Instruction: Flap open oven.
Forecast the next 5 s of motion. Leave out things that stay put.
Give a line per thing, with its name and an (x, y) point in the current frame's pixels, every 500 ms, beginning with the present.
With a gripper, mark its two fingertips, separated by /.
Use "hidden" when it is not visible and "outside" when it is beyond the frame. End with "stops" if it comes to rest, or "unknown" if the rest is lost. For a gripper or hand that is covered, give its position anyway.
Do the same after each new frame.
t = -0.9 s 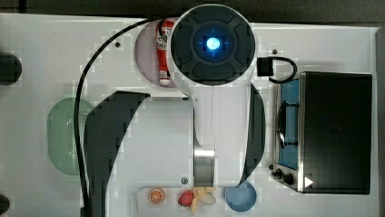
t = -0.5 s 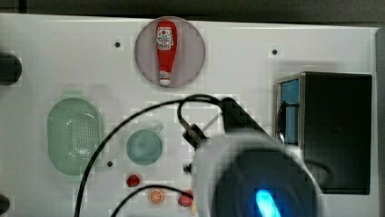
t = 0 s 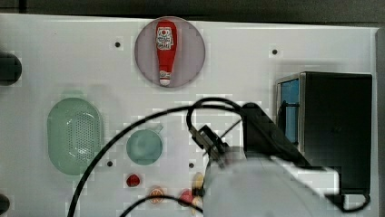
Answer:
blue oven door with black handle: (289, 124) (289, 124) (289, 124) (289, 124) (289, 124) (289, 124) (289, 124) (289, 124) (285, 124) (270, 123) (259, 122)
gripper: (234, 166)/(214, 143) (225, 162)/(215, 151) (246, 143)/(235, 135) (279, 142)/(266, 137) (298, 133)/(286, 130) (303, 135)/(292, 132) (299, 135)/(289, 133) (298, 133)/(289, 131) (294, 130)/(283, 129) (269, 123)/(259, 123) (240, 124)/(233, 124)

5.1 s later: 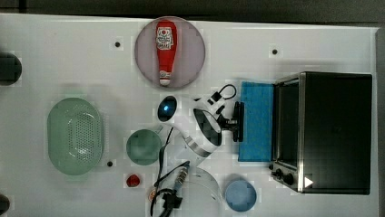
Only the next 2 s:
gripper: (236, 127)/(229, 128) (232, 127)/(226, 127) (233, 124)/(226, 124) (219, 103)/(211, 99) (212, 100)/(204, 93)

